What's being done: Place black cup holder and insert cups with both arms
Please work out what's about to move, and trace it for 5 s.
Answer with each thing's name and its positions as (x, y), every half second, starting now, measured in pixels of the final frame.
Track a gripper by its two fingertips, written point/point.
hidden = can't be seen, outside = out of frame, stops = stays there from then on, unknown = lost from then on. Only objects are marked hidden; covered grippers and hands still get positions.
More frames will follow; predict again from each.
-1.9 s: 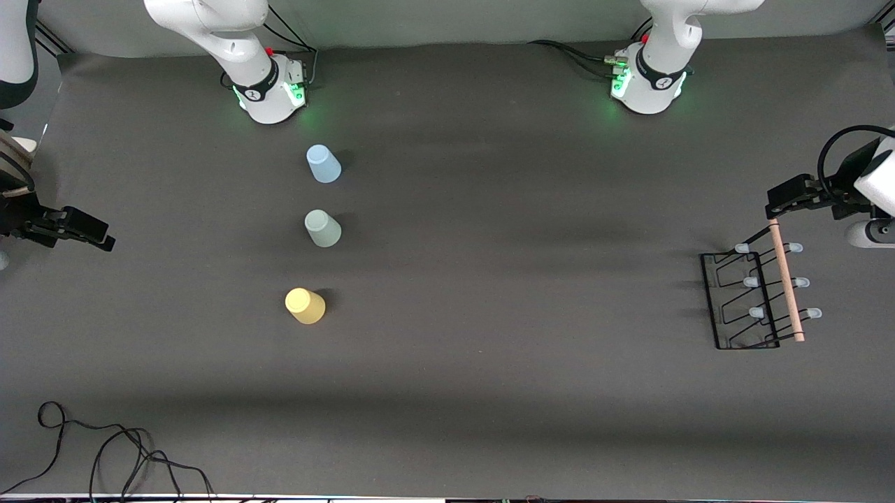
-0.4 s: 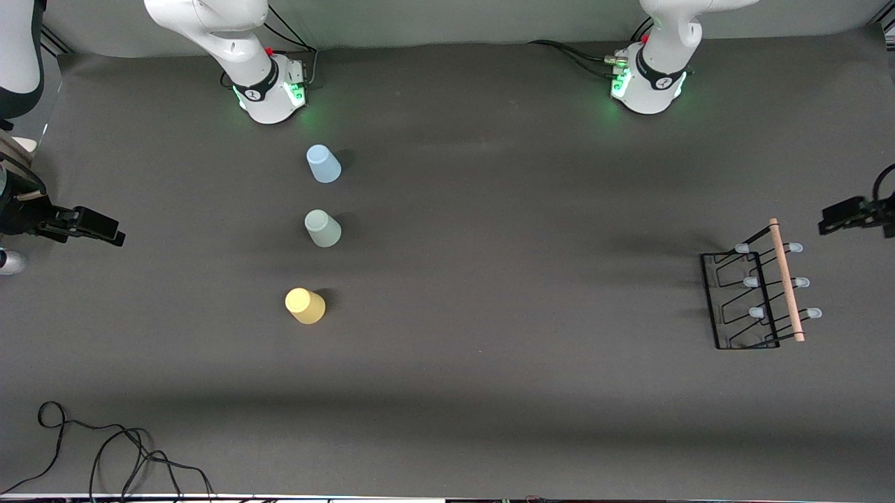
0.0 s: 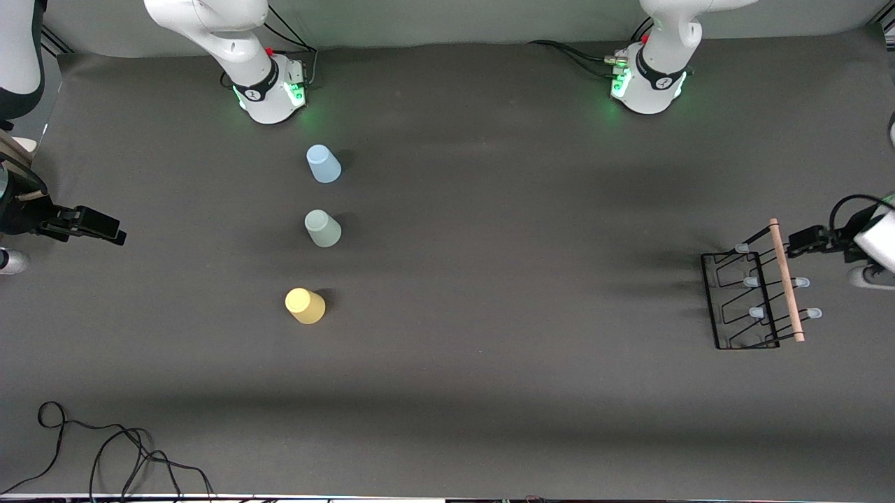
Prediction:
black wire cup holder with wooden handle: (755, 291) (755, 291) (755, 291) (758, 291) (775, 286) (797, 280) (728, 274) (587, 263) (487, 256) (459, 253) (452, 253)
robot's left gripper: (791, 254)/(843, 259) (773, 285)/(819, 289) (769, 287)/(811, 292) (784, 291)/(792, 292) (811, 290)/(819, 291) (860, 267)/(869, 267) (756, 280)/(764, 281) (593, 261)/(601, 261) (483, 243)/(490, 243) (451, 245)/(458, 245) (446, 246)/(453, 247)
robot's right gripper: (71, 236)/(122, 240) (71, 235)/(122, 239) (73, 232)/(124, 236) (69, 230)/(119, 234) (71, 230)/(121, 234) (84, 224)/(133, 231) (196, 210)/(241, 223) (269, 211)/(308, 222) (285, 211)/(320, 221) (298, 218)/(332, 226) (302, 221)/(334, 229)

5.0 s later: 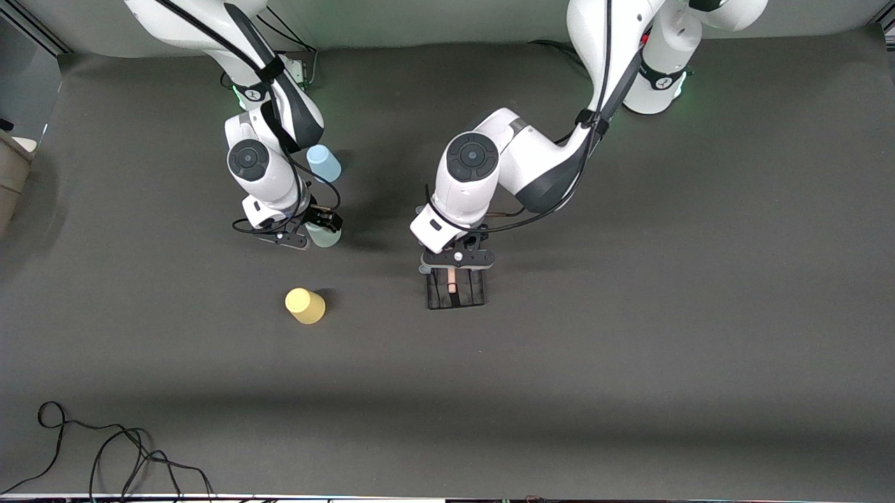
pale green cup: (323, 228) (309, 225) (295, 223) (316, 212) (383, 211) (410, 213) (416, 215) stops
robot's left gripper: (445, 247)/(452, 247) (433, 249)/(456, 249) (507, 223)/(559, 224) (679, 209)/(736, 215) (738, 204)/(795, 208) (747, 204)/(805, 208) (754, 207)/(814, 210) (749, 207)/(808, 209) (748, 207)/(807, 210) (750, 209)/(808, 211) (752, 213)/(811, 215)
robot's right gripper: (303, 221)/(333, 229) (307, 223)/(329, 229) (274, 216)/(299, 224) (297, 202)/(322, 213) (379, 196)/(403, 209) (404, 195)/(428, 207) (404, 203)/(436, 220) (349, 223)/(387, 238) (276, 268)/(315, 276) (276, 301)/(311, 309) (283, 300)/(318, 307)

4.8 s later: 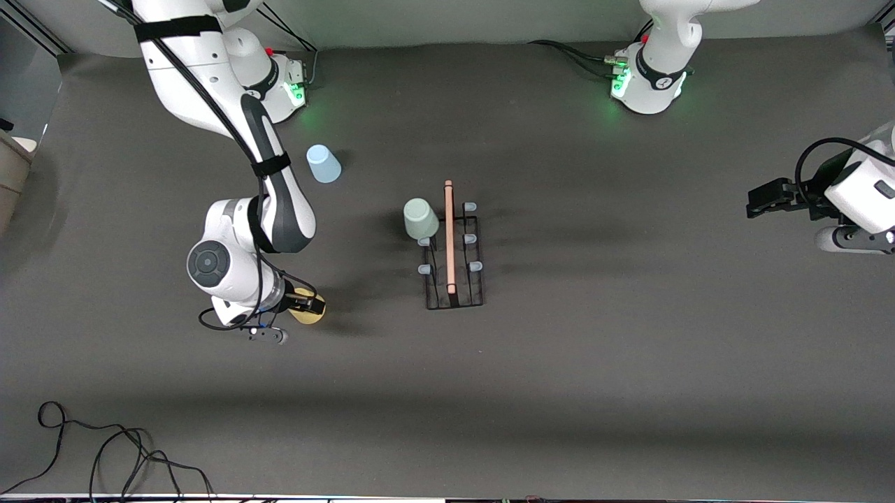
yellow cup: (305, 305) (305, 305) (313, 290) (352, 285) (393, 280) (416, 279) (419, 279) stops
robot's right gripper: (282, 303)/(316, 310) (291, 301)/(316, 306) (297, 282)/(323, 290) (374, 252)/(398, 266) (393, 260)/(415, 278) (406, 267)/(427, 285) (411, 267)/(433, 285) (407, 267)/(434, 289) (393, 275)/(426, 297) (279, 258)/(320, 276) (136, 231)/(182, 242)

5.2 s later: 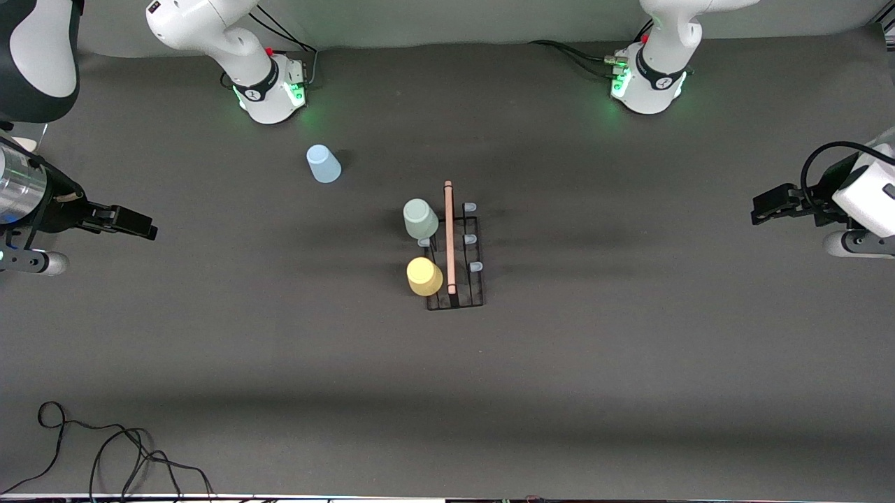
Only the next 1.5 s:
robot's right gripper: (104, 228)/(153, 234) (96, 230)/(146, 234) (77, 234)/(130, 236) (76, 230)/(128, 231)

